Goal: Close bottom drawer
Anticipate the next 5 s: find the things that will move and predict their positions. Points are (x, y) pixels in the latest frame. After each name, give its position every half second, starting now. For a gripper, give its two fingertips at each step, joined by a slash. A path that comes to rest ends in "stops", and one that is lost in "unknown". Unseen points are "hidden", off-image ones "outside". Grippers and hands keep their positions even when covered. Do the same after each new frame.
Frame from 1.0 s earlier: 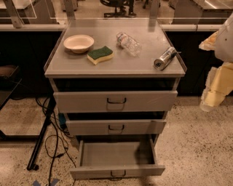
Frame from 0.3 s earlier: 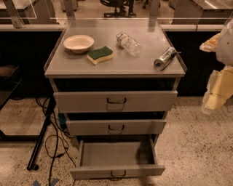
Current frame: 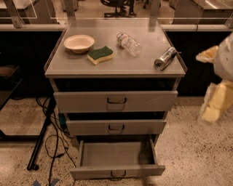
robot gripper with yellow fingers: (197, 58)/(204, 122) (185, 98)/(186, 138) (173, 136)/(173, 145) (172, 138)/(172, 144) (169, 142)/(169, 146) (162, 149)/(163, 151) (154, 161)/(154, 163) (148, 167)/(148, 169) (145, 169)/(145, 171) (146, 169)/(146, 171) (147, 170)/(147, 172)

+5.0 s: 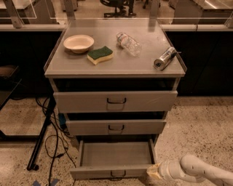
gray drawer with black handle: (117, 158) (117, 158) (117, 158) (117, 158) (117, 158) (117, 158) (117, 155) (117, 149) (117, 143) (117, 142) (117, 141)
robot gripper with yellow fingers: (147, 170)/(147, 172) (144, 172)/(144, 174) (141, 173)/(141, 175) (139, 174)/(139, 176) (139, 174)/(139, 176) (139, 173)/(138, 178) (142, 167)/(138, 183) (142, 160)/(136, 182) (133, 155)/(130, 169) (130, 149)/(126, 169) (132, 144)/(126, 172)

